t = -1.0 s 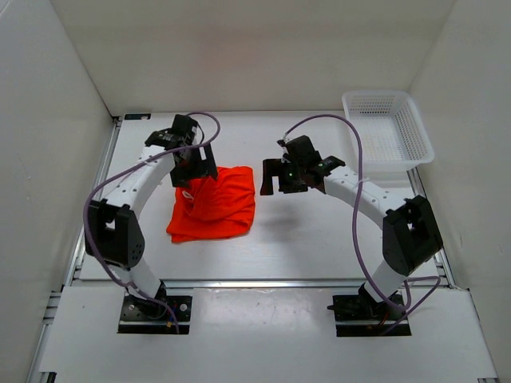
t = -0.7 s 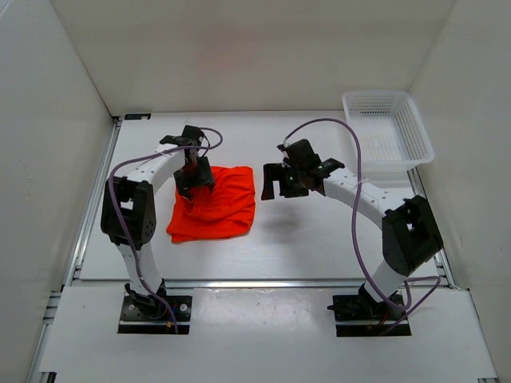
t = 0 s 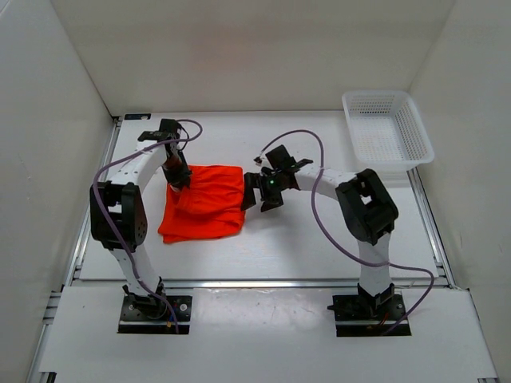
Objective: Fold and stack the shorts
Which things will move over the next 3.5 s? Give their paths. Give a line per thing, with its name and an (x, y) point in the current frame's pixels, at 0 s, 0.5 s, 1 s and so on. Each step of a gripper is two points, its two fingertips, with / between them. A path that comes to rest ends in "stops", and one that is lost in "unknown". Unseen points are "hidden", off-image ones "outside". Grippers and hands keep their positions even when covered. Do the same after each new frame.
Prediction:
folded orange shorts: (204, 203) (204, 203) (229, 210) (227, 214) (226, 215) (226, 210) (225, 195) (225, 195)
robot's left gripper: (188, 188)/(188, 188) (188, 187)/(189, 187) (211, 193)/(211, 192) (187, 224)/(207, 214) (198, 193)/(198, 193) (200, 199)/(200, 199) (191, 170)/(212, 163) (145, 156)/(172, 144)
robot's right gripper: (241, 209)/(260, 210) (237, 212)/(237, 212) (270, 203)/(271, 203) (268, 215)/(290, 214) (261, 201)/(261, 201) (254, 221)/(254, 221) (252, 200)/(277, 199) (323, 176)/(355, 180)

